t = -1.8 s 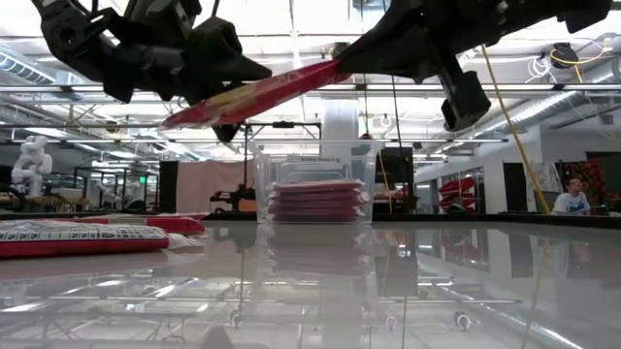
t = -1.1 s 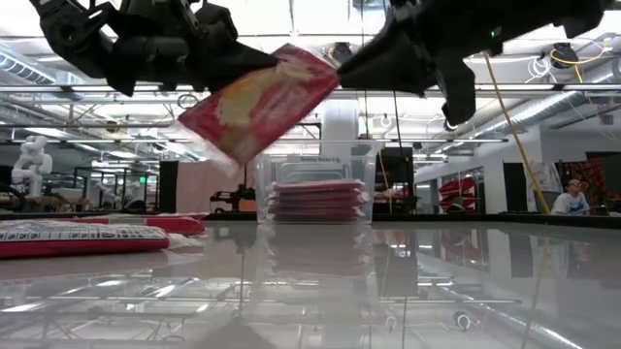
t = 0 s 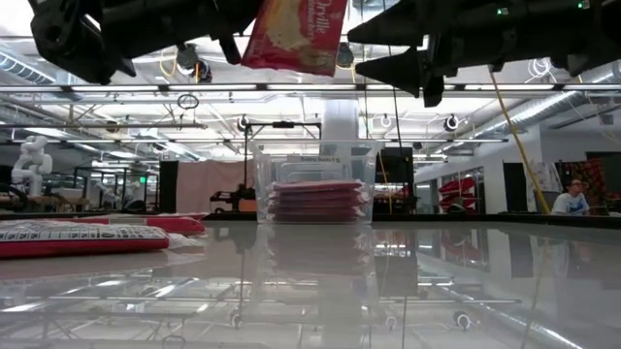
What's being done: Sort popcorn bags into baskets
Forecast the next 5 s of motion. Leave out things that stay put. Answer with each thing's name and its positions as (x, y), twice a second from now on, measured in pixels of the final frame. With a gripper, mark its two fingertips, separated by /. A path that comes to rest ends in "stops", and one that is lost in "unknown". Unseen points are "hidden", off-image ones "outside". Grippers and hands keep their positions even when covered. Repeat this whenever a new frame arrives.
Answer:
red popcorn bag: (297, 21) (313, 34) (318, 71) (355, 130) (319, 115) (315, 102) (306, 92) (282, 89) (300, 81) (331, 88) (340, 68)
robot's left gripper: outside outside (292, 14)/(292, 6) (281, 64)/(280, 43) (295, 105)/(292, 88) (293, 105)/(293, 103) (268, 74)/(268, 73) (245, 75)/(244, 73) (258, 65)/(257, 63) (249, 98)/(248, 91) (234, 141)/(236, 134)
robot's right gripper: (348, 43)/(356, 73) (326, 70)/(333, 88) (338, 106)/(339, 108) (402, 140)/(402, 140) (372, 123)/(371, 124) (379, 138)/(379, 139) (372, 130)/(373, 138) (361, 95)/(363, 105) (338, 71)/(340, 76) (357, 74)/(357, 75) (366, 49)/(366, 49)

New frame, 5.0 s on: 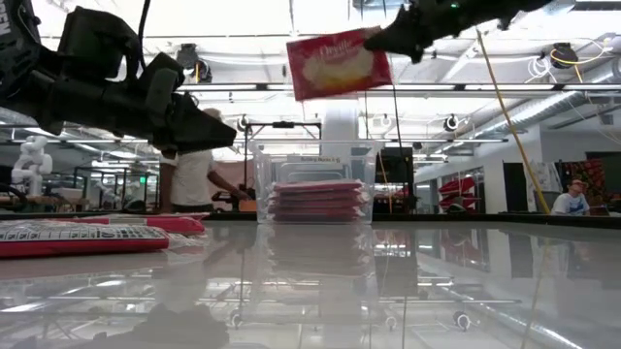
red popcorn bag: (339, 64) (324, 115) (320, 152) (317, 168) (316, 179) stops
red popcorn bag: (151, 218) (151, 218) (151, 218) (151, 218) (151, 218) (151, 218) (151, 218) (151, 218) (151, 218) (177, 206) (233, 187)
robot's left gripper: (234, 141)/(236, 135) (233, 143)/(235, 136) (231, 149)/(233, 142) (231, 149)/(233, 142) (224, 167)/(228, 162) (199, 208)/(202, 209) (145, 202)/(136, 215) (117, 209)/(107, 223) (114, 220)/(114, 221) (189, 196)/(189, 196) (258, 141)/(258, 141)
robot's right gripper: (365, 47)/(365, 47) (343, 93)/(343, 93) (335, 130)/(335, 131) (337, 135)/(340, 140) (329, 96)/(334, 105) (345, 89)/(345, 98) (376, 111)/(374, 119) (378, 113)/(376, 120) (376, 106)/(374, 113) (374, 109)/(378, 120) (317, 138)/(329, 144)

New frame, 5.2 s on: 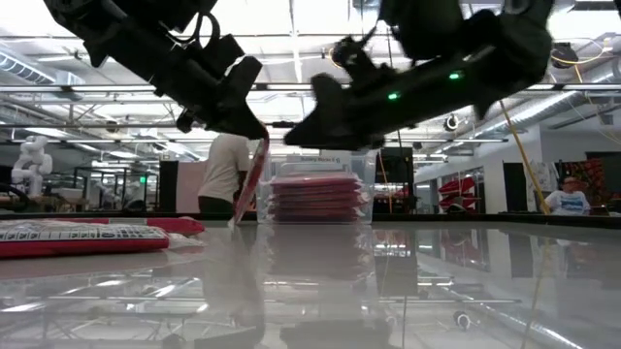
red popcorn bag: (251, 180) (252, 182) (251, 184) (290, 169) (328, 153) (348, 124) (339, 76) (316, 84) (310, 134) (313, 155) (313, 168)
robot's left gripper: (265, 136)/(266, 136) (271, 134)/(271, 134) (276, 135)/(277, 135) (260, 139)/(264, 136) (232, 131)/(237, 131) (235, 134)/(239, 133) (225, 153)/(229, 151) (215, 161)/(220, 156) (217, 156)/(222, 151) stops
robot's right gripper: (288, 144)/(302, 147) (259, 160)/(281, 166) (260, 156)/(271, 160) (286, 184)/(289, 185) (348, 160)/(348, 160) (386, 119)/(386, 120) (368, 62)/(368, 62) (338, 74)/(338, 75) (328, 128)/(328, 129) (333, 143)/(333, 144) (336, 138)/(340, 142)

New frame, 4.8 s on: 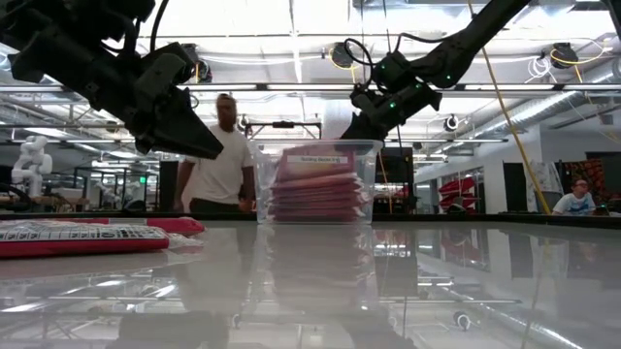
red popcorn bag: (118, 227) (118, 227) (118, 227) (118, 227) (118, 227) (118, 227) (124, 227) (154, 211) (197, 183) (232, 165) (242, 172)
robot's left gripper: (217, 156)/(221, 151) (217, 156)/(221, 151) (173, 168)/(170, 163) (103, 164)/(80, 160) (27, 175)/outside (5, 214)/outside (13, 228)/outside (40, 241)/(37, 242) (149, 149)/(149, 149) (194, 114)/(194, 114) (202, 128)/(202, 128)
robot's right gripper: (335, 147)/(337, 150) (340, 99)/(344, 106) (362, 27)/(352, 43) (393, 94)/(383, 109) (410, 101)/(399, 117) (407, 102)/(398, 116) (404, 105)/(397, 118) (400, 92)/(393, 108) (360, 110)/(358, 123) (299, 114)/(302, 120) (295, 164)/(300, 161)

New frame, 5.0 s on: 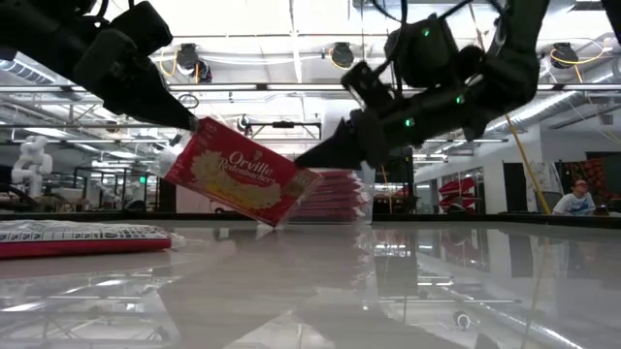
red popcorn bag: (242, 172) (240, 171) (260, 167) (302, 170) (302, 171) (301, 160) (297, 132) (292, 101) (285, 60) (309, 83) (313, 120)
robot's left gripper: (202, 128)/(202, 128) (206, 123)/(206, 123) (209, 80)/(209, 78) (228, 64)/(229, 50) (263, 114)/(265, 106) (275, 150)/(276, 145) (279, 134)/(279, 132) (267, 65)/(267, 64) (260, 32)/(260, 31) (291, 63)/(291, 62) (299, 110)/(299, 109)
robot's right gripper: (295, 164)/(300, 161) (290, 180)/(291, 178) (309, 163)/(309, 163) (345, 153)/(345, 153) (346, 155)/(347, 156) (346, 155)/(346, 156) (345, 153)/(345, 155) (361, 135)/(363, 135) (388, 146)/(387, 152) (400, 126)/(396, 136) (401, 131)/(398, 139)

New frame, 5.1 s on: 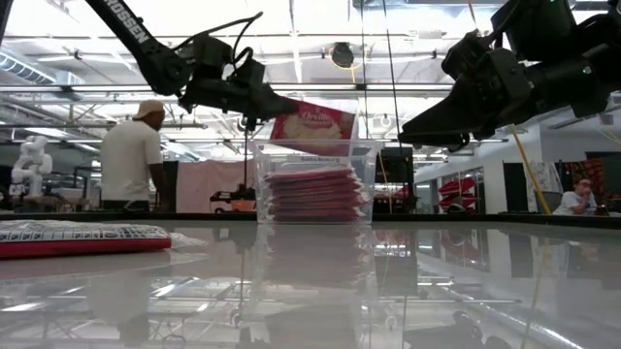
red popcorn bag: (313, 127) (309, 141) (308, 169) stops
red and white popcorn bag: (82, 238) (82, 238) (82, 238) (82, 238) (82, 238) (87, 237) (91, 235) stops
robot's left gripper: (299, 110)/(299, 109) (293, 121)/(295, 119) (280, 114)/(283, 107) (231, 100)/(229, 93) (144, 91)/(132, 81) (66, 155)/outside outside (22, 149)/outside outside outside outside
robot's right gripper: (401, 131)/(398, 139) (401, 130)/(398, 140) (405, 131)/(402, 142) (415, 133)/(413, 145) (386, 127)/(382, 142) (394, 128)/(383, 143) (364, 138)/(361, 147) (357, 133)/(356, 145) (350, 116)/(354, 131) (348, 109)/(352, 123) (348, 105)/(352, 121)

